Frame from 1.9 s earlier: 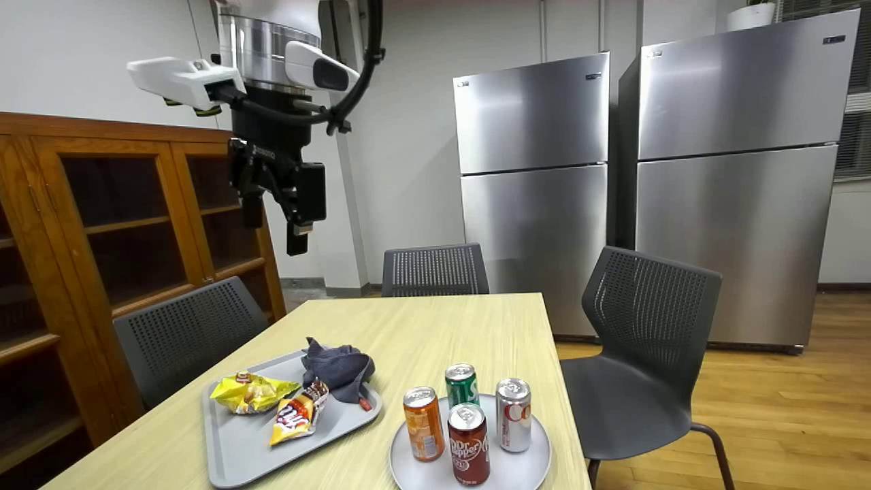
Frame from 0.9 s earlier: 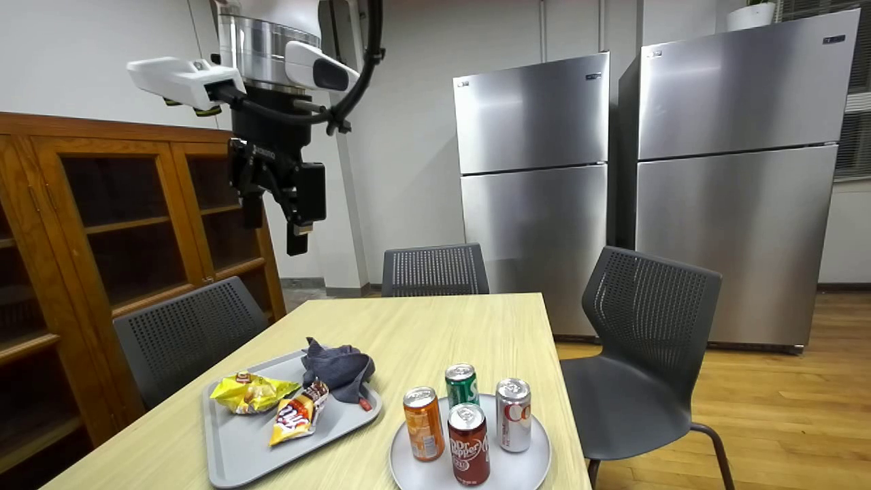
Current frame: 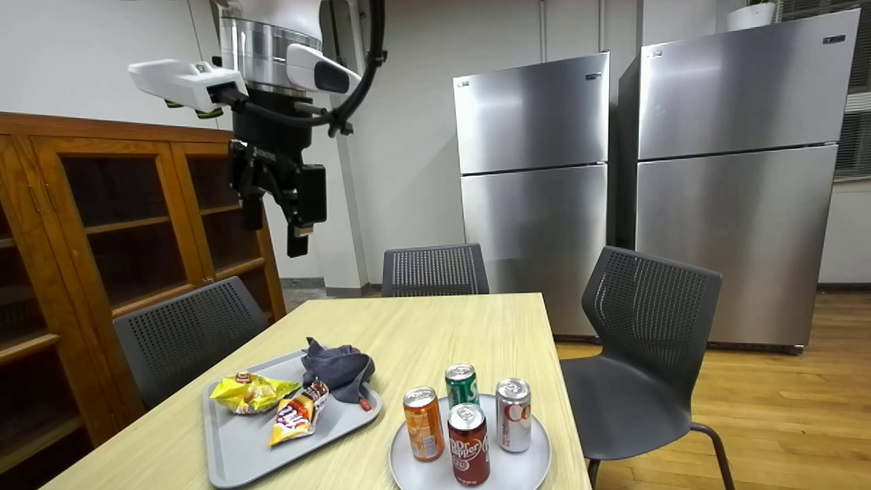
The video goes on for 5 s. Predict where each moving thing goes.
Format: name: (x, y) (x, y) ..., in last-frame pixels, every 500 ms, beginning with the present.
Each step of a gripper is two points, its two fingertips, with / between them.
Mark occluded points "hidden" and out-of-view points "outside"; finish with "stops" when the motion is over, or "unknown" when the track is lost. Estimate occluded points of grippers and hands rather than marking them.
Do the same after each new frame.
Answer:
gripper: (301, 254)/(256, 232) (312, 276)/(260, 256) (353, 292)/(296, 281) (372, 299)/(321, 294) (361, 307)/(315, 306) (354, 317)/(312, 319) (353, 325)/(313, 330) (353, 325)/(314, 329) (353, 325)/(314, 329) (354, 327)/(315, 333) (354, 341)/(315, 349)

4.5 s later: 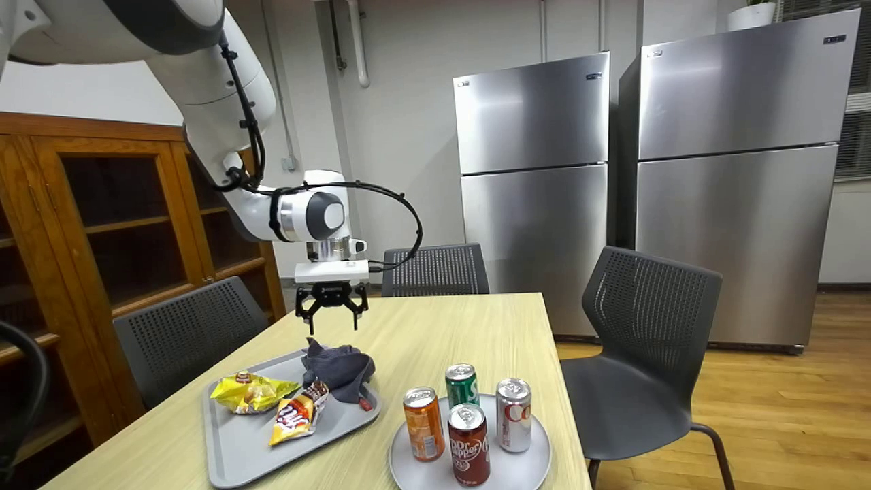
dark blue-grey cloth: (339, 372) (339, 372) (339, 373) (338, 373) (338, 374) (338, 375) (335, 376) (331, 373) (333, 362) (344, 348) (367, 344)
gripper: (354, 328)/(315, 333) (354, 342)/(315, 350) (351, 351)/(314, 361) (345, 358)/(309, 370) (344, 365)/(308, 378) (338, 371)/(314, 380) (328, 374)/(323, 377) (322, 373)/(317, 374) (323, 351)/(318, 352) (344, 328)/(339, 330) (371, 318)/(367, 319)

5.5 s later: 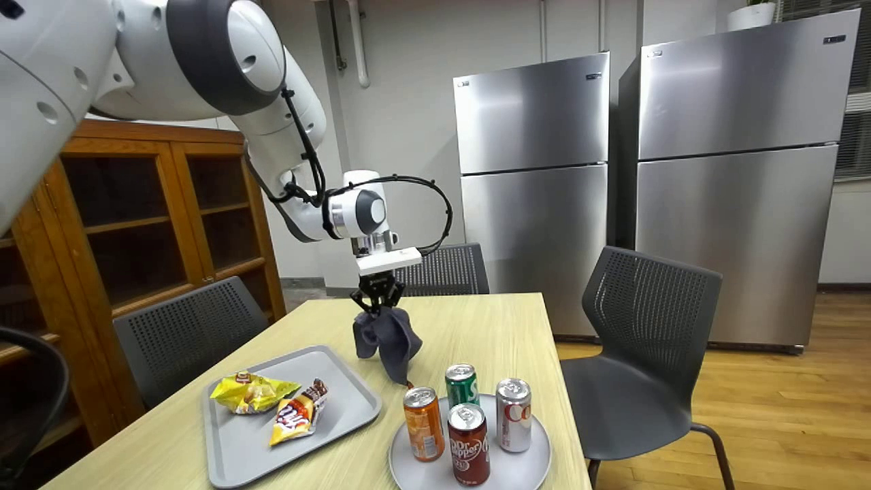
gripper: (386, 325)/(382, 326) (396, 335)/(391, 337) (400, 340)/(395, 342) (406, 325)/(383, 332) (403, 320)/(369, 329) (387, 332)/(349, 338) (362, 342)/(322, 349) (349, 354)/(305, 361) (343, 375)/(296, 383) (344, 391)/(296, 398) (339, 397)/(302, 403)

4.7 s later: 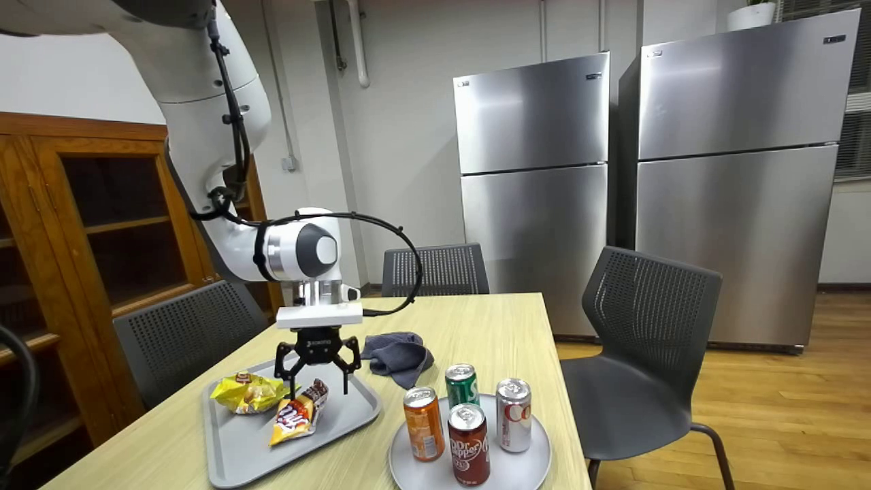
orange and brown chip bag: (299, 412) (299, 412) (299, 412) (298, 411) (320, 378) (342, 348) (366, 349) (384, 357) (397, 373) (399, 379) (400, 381)
gripper: (344, 392)/(296, 400) (333, 401)/(308, 405) (319, 404)/(319, 404) (316, 403)/(316, 403) (326, 359)/(325, 359) (348, 332)/(348, 332) (372, 335)/(371, 335) (389, 343)/(389, 343) (401, 358)/(401, 358) (408, 369)/(407, 370) (412, 354)/(388, 358)

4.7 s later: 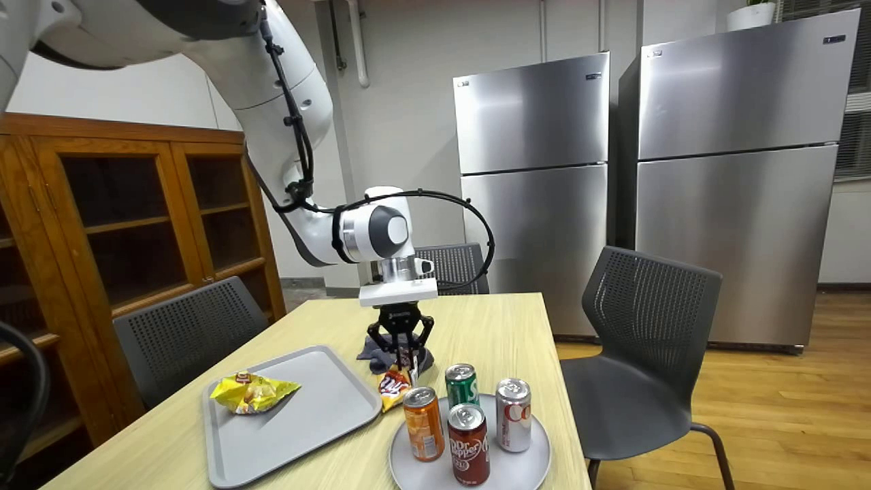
gripper: (412, 367)/(401, 369) (405, 336)/(371, 343) (368, 323)/(328, 331) (332, 323)/(291, 333) (331, 324)/(290, 333) (331, 324)/(290, 333) (320, 325)/(280, 337) (294, 331)/(259, 347) (277, 339)/(249, 357) (277, 341)/(250, 358) (273, 354)/(246, 372)

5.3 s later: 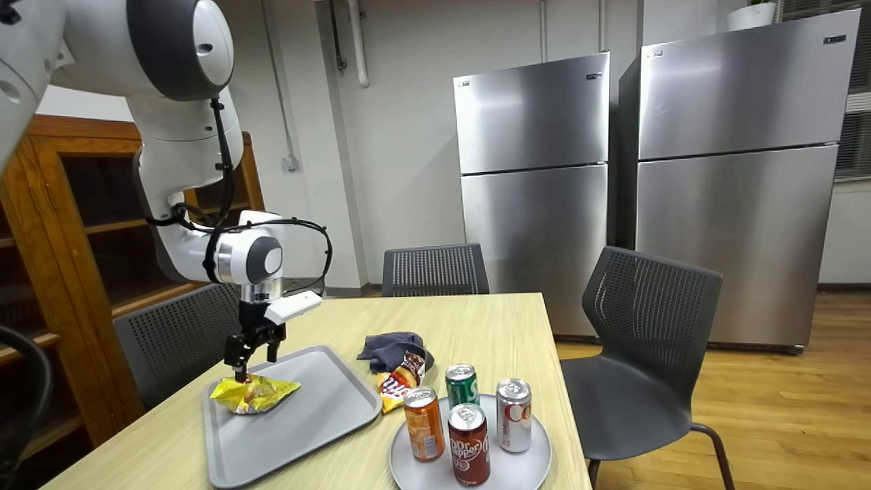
yellow chip bag: (252, 393) (252, 393) (251, 393) (249, 393) (217, 395) (183, 397) (154, 406) (149, 417) (152, 426) stops
gripper: (270, 361)/(244, 379) (266, 365)/(241, 384) (260, 374)/(249, 384) (253, 379)/(253, 379) (235, 370)/(235, 370) (193, 376)/(193, 376) (158, 389)/(158, 389) (154, 404)/(154, 404) (160, 409)/(160, 410) (163, 404)/(159, 411) (192, 376)/(181, 395)

